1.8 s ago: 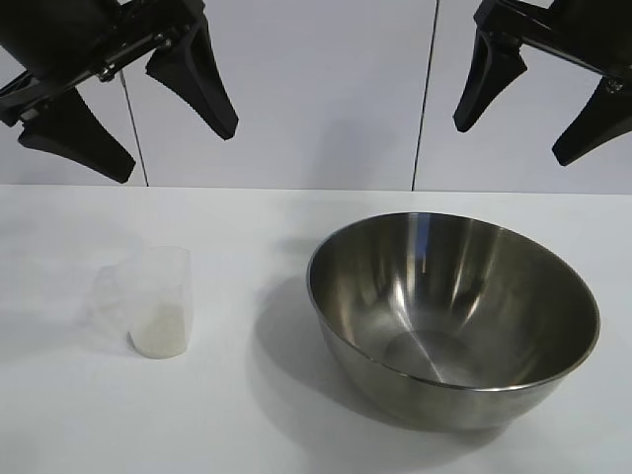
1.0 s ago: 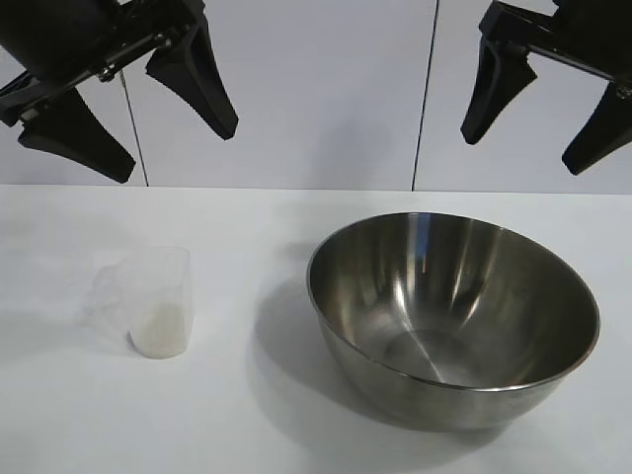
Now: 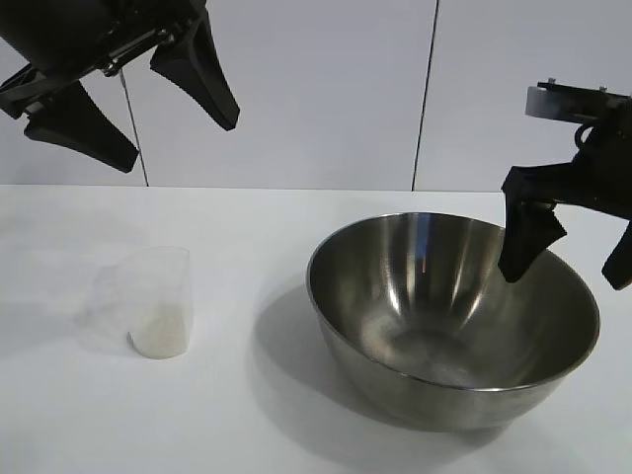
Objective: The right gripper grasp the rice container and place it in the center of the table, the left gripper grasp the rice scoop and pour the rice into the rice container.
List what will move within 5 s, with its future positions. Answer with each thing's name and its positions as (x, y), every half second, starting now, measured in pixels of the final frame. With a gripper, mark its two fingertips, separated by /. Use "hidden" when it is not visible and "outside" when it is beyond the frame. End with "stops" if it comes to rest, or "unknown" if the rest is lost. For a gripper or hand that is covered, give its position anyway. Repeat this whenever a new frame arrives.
stainless steel bowl: (453, 319) (453, 319) (453, 319) (442, 318) (441, 306) (438, 282) (398, 269) (365, 268) (350, 278) (341, 292) (343, 302)
robot's right gripper: (533, 281)/(598, 287) (517, 306)/(578, 313) (532, 319)/(559, 322) (540, 319)/(541, 319) (532, 316)/(533, 316) (532, 294)/(533, 294) (490, 284)/(491, 284) (462, 277)/(463, 278) (445, 285)/(446, 285) (442, 297)/(442, 297) (416, 283)/(464, 296)

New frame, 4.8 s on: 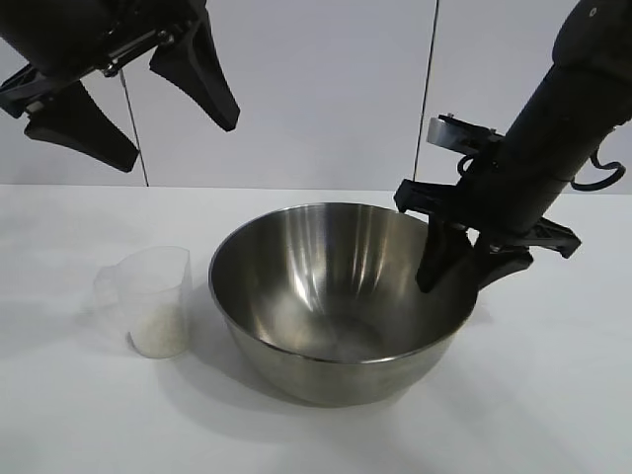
robot's left gripper: (147, 157)/(209, 131) (147, 157)/(209, 131) (148, 155)/(209, 129) (149, 152)/(209, 129) (154, 139)/(211, 120) (142, 84)/(198, 72) (85, 70)/(144, 67) (7, 127)/(71, 131) outside/(10, 61) outside/(0, 177) outside/(49, 332)
robot's right gripper: (432, 294)/(454, 300) (402, 224)/(455, 241) (474, 124)/(530, 150) (494, 117)/(551, 144) (494, 118)/(552, 144) (501, 125)/(559, 149) (501, 164)/(559, 186) stops

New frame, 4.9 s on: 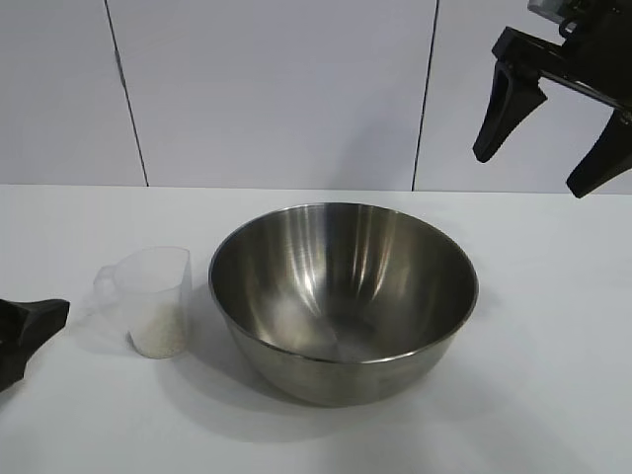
clear plastic measuring cup: (151, 300) (151, 300) (151, 300) (154, 299) (158, 297) (165, 294) (170, 294) (175, 292) (166, 292) (155, 292) (145, 291)
robot's left gripper: outside/(49, 320) (15, 310)/(70, 335) (28, 291)/(82, 315) (41, 311)/(94, 335) (59, 314)/(110, 338) (71, 291)/(122, 312) (75, 297)/(127, 314) (88, 277)/(140, 291) (95, 279)/(133, 289) (100, 281)/(127, 287) (111, 283)/(117, 285)

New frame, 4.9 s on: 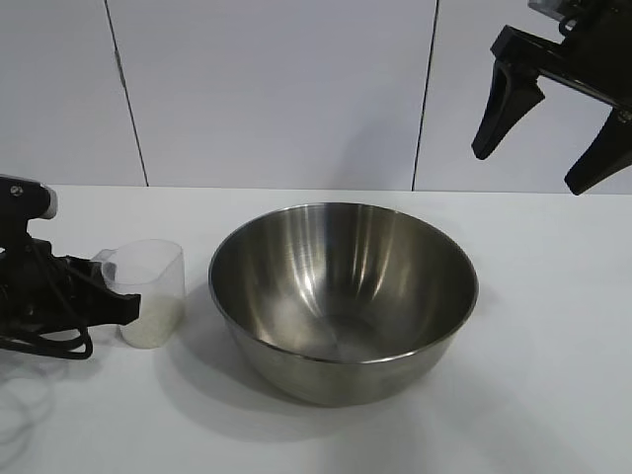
clear plastic measuring cup: (145, 291) (143, 291) (138, 243) (165, 199) (202, 167) (254, 167) (275, 152) (301, 163) (300, 187) (305, 201) (330, 197)
robot's left gripper: (108, 282)/(120, 285) (116, 284)/(117, 284) (113, 221)/(114, 221) (144, 181)/(145, 182) (188, 140)/(189, 141) (250, 135)/(250, 136) (268, 117)/(268, 118) (314, 118)/(314, 119) (321, 137)/(321, 138) (324, 151)/(324, 152) (366, 133)/(366, 134)

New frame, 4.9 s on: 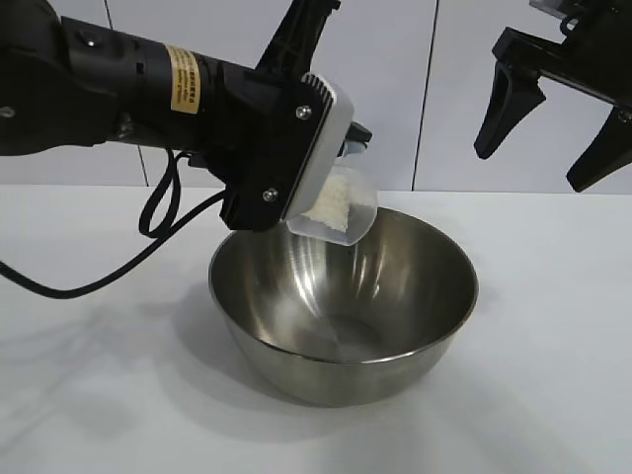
clear plastic measuring cup: (330, 198) (330, 194) (331, 191) (330, 189) (329, 189) (332, 184) (338, 176) (346, 128) hidden (178, 3) (158, 71)
robot's left gripper: (365, 140)/(365, 141) (367, 159)/(367, 160) (376, 147)/(375, 148) (384, 153)/(383, 154) (385, 155)/(384, 155) (385, 154)/(384, 155) (389, 137)/(389, 137) (385, 54)/(384, 55) outside outside (118, 50)/(119, 50)

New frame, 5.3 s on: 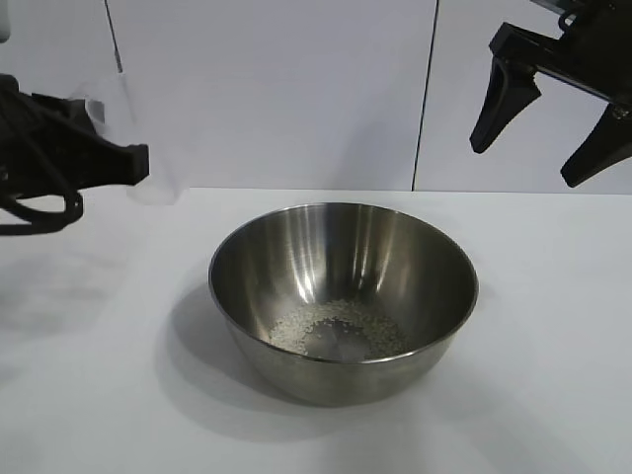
clear plastic measuring cup: (138, 139) (135, 201) (141, 255) (153, 270) (135, 261) (149, 287) (148, 293) (160, 298) stops
robot's left gripper: (102, 123)/(103, 123) (97, 189)/(98, 189) (99, 253)/(100, 253) (130, 252)/(131, 253) (111, 245)/(111, 246) (126, 271)/(127, 271) (125, 275)/(128, 276) (106, 281)/(134, 292) (85, 302)/(121, 317) (55, 333)/(100, 350) (27, 262)/(76, 272)

